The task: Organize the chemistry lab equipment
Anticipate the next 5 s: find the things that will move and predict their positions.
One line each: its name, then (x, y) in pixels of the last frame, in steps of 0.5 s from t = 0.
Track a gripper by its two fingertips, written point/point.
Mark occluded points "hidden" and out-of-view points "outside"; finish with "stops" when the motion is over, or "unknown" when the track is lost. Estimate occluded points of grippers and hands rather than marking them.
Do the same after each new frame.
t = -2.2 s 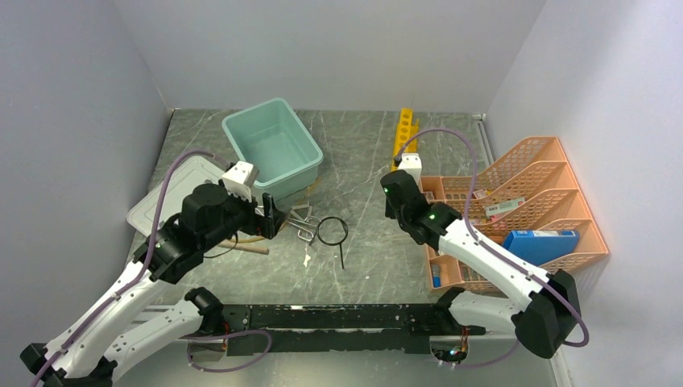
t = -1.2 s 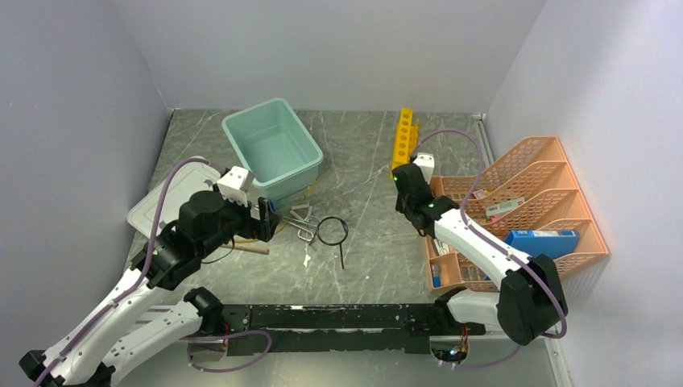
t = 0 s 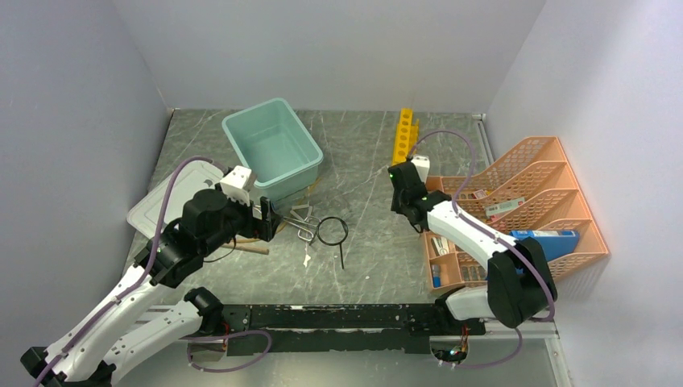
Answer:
black wire tripod stand: (332, 236) (332, 236) (332, 236) (332, 236) (332, 236) (332, 236) (334, 234) (339, 194) (305, 134) (279, 119) (281, 136)
robot's left gripper: (253, 206)/(282, 216) (255, 206)/(283, 216) (280, 208)/(305, 220) (310, 211)/(331, 224) (319, 226)/(331, 234) (323, 226)/(324, 227) (323, 226)/(324, 227) (331, 184)/(332, 184) (292, 127)/(293, 127) (264, 109)/(265, 109) (271, 134)/(271, 134)
robot's right gripper: (399, 202)/(407, 204) (390, 181)/(403, 183) (383, 187)/(396, 188) (385, 194)/(398, 195) (386, 194)/(399, 195) (386, 195)/(399, 195) (387, 194)/(401, 195) (390, 195)/(403, 196) (392, 196)/(405, 197) (391, 203)/(404, 203) (390, 205)/(403, 205)

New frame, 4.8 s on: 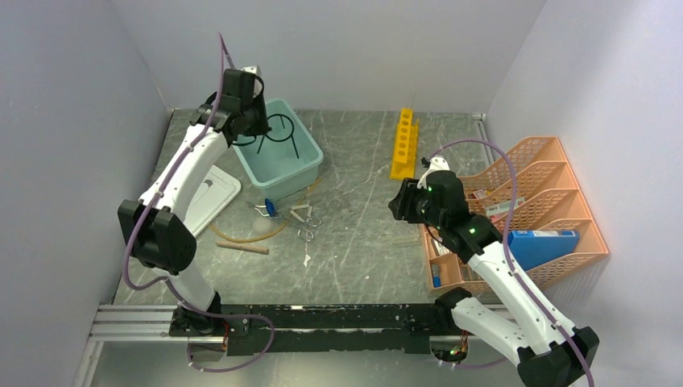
black wire tripod stand: (279, 132) (285, 146) (290, 156) stops
robot's left gripper: (267, 128)/(268, 128) (276, 144)/(276, 144) (282, 155)/(282, 155) (277, 159)/(287, 157) (266, 146)/(283, 142) (250, 149)/(270, 150) (253, 190)/(272, 195) (256, 207)/(275, 212) stops
robot's right gripper: (390, 204)/(403, 204) (389, 208)/(402, 208) (389, 209)/(402, 210) (388, 210)/(402, 210) (388, 210)/(403, 210) (380, 210)/(394, 209) (352, 217)/(367, 214) (337, 208)/(359, 204) (334, 210)/(355, 202) (328, 208)/(345, 201) (331, 208)/(343, 203)

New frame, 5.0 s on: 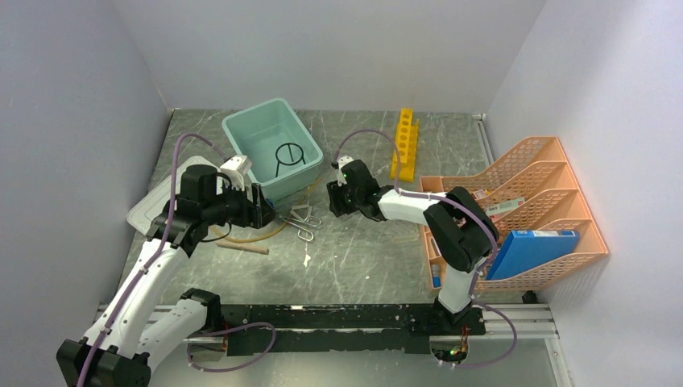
small clear glass beaker: (333, 208) (333, 210) (328, 229) (317, 226) (311, 223) hidden hidden (320, 222) (322, 219) (319, 218) (313, 217)
robot's left gripper: (260, 210)/(277, 214) (260, 210)/(278, 214) (268, 203)/(284, 206) (283, 211)/(296, 216) (301, 226)/(312, 235) (305, 230)/(314, 240) (310, 237)/(314, 243) (311, 236)/(316, 242) (310, 228)/(315, 235) (310, 226)/(313, 237) (307, 223)/(310, 236)
robot's right gripper: (331, 208)/(343, 203) (332, 208)/(344, 203) (326, 227)/(333, 213) (322, 234)/(321, 217) (316, 239)/(310, 223) (312, 241)/(305, 225) (311, 239)/(304, 223) (321, 238)/(319, 215) (333, 231)/(343, 200) (332, 227)/(343, 203) (313, 218)/(322, 205)

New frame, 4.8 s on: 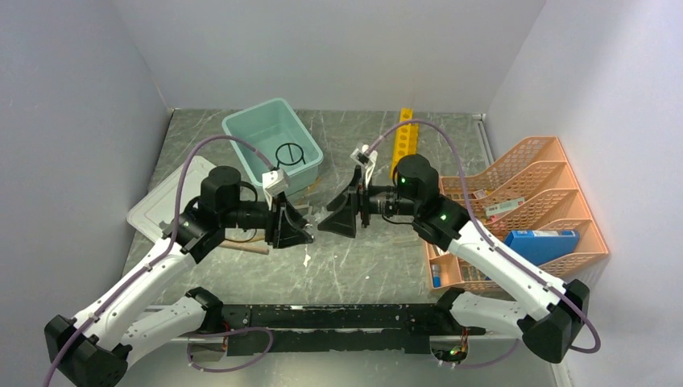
small clear glass beaker: (316, 218) (308, 216) (305, 213) (304, 213) (303, 209) (303, 201) (303, 195) hidden hidden hidden hidden
robot's left gripper: (310, 227)/(312, 239) (302, 215)/(307, 228) (302, 210)/(307, 224) (302, 210)/(307, 224) (302, 209)/(308, 222) (288, 188)/(305, 211) (251, 170)/(278, 186) (209, 184)/(246, 189) (202, 196)/(239, 199) stops
robot's right gripper: (318, 226)/(325, 208) (305, 214)/(316, 209) (299, 214)/(308, 212) (298, 214)/(304, 214) (298, 213)/(305, 213) (302, 203)/(311, 200) (294, 186)/(306, 179) (274, 163)/(288, 155) (261, 161)/(275, 153) (260, 173)/(272, 165) (262, 175)/(274, 168)

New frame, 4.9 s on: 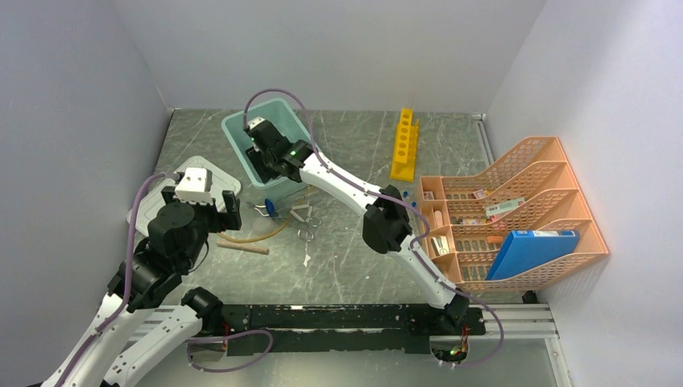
black wire tripod stand: hidden hidden hidden hidden (291, 156) (291, 156) (291, 156) (291, 156) (291, 156) (296, 164) (299, 172)
teal plastic bin: (272, 148) (272, 149) (271, 150) (271, 150) (271, 150) (271, 150) (271, 150) (271, 150) (272, 150) (280, 155) (286, 161)
robot's left gripper: (201, 196)/(238, 198) (201, 196)/(238, 199) (201, 196)/(238, 199) (201, 196)/(238, 199) (202, 196)/(239, 199) (215, 193)/(250, 195) (228, 174)/(262, 173) (233, 168)/(260, 164) (242, 169)/(258, 166) (251, 167)/(255, 167) (252, 173)/(255, 172)
robot's right gripper: (262, 175)/(274, 168) (264, 180)/(276, 172) (264, 179)/(275, 172) (262, 179)/(277, 170) (256, 171)/(273, 162) (266, 155)/(285, 145) (307, 175)/(327, 166) (327, 191)/(347, 183) (331, 195)/(351, 187) stops

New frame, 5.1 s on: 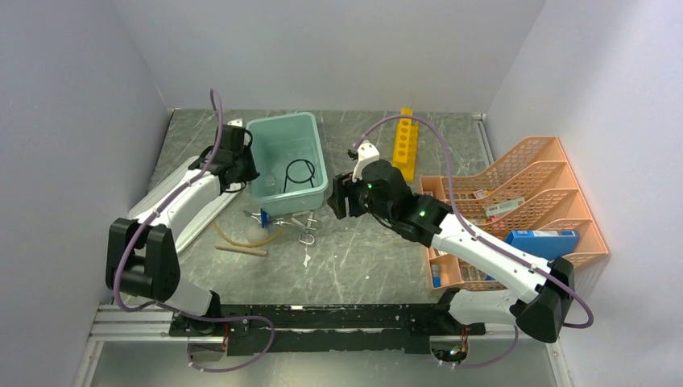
black wire tripod stand: (300, 174) (303, 187) (305, 195) (307, 187) (304, 172) stops
teal plastic bin: (286, 163) (290, 174) (294, 180) (297, 172) (293, 160) stops
small clear glass beaker: (270, 183) (274, 195) (277, 201) (277, 192) (274, 179) (272, 174) (272, 174) (272, 174) hidden hidden (272, 174)
tan rubber tubing: (265, 236) (262, 248) (262, 254) (264, 252) (267, 248) stops
metal crucible tongs: (300, 230) (301, 243) (302, 252) (298, 253) stops
clay triangle: (304, 222) (306, 235) (308, 243) (306, 245) (304, 244) (304, 244) (304, 244) (304, 244) (304, 244) (304, 244) hidden
blue and metal clamp: (261, 218) (263, 232) (265, 239) stops
small round whitish dish: (255, 233) (251, 241) (250, 245) stops
robot's left gripper: (252, 174)/(256, 173) (254, 184)/(257, 184) (261, 193)/(264, 193) (265, 167)/(268, 167) (259, 161)/(262, 160) (256, 162)/(259, 161) (250, 173)/(261, 170) (241, 165)/(259, 161) (262, 176)/(279, 179) (301, 212)/(315, 226) (306, 229)/(315, 249)
robot's right gripper: (329, 200)/(348, 192) (328, 203)/(348, 196) (330, 206)/(349, 198) (336, 202)/(356, 195) (340, 207)/(360, 199) (340, 208)/(360, 201) (337, 211)/(360, 203) (318, 238)/(335, 223) (321, 235)/(340, 224) (346, 228)/(368, 223) (355, 229)/(377, 227)

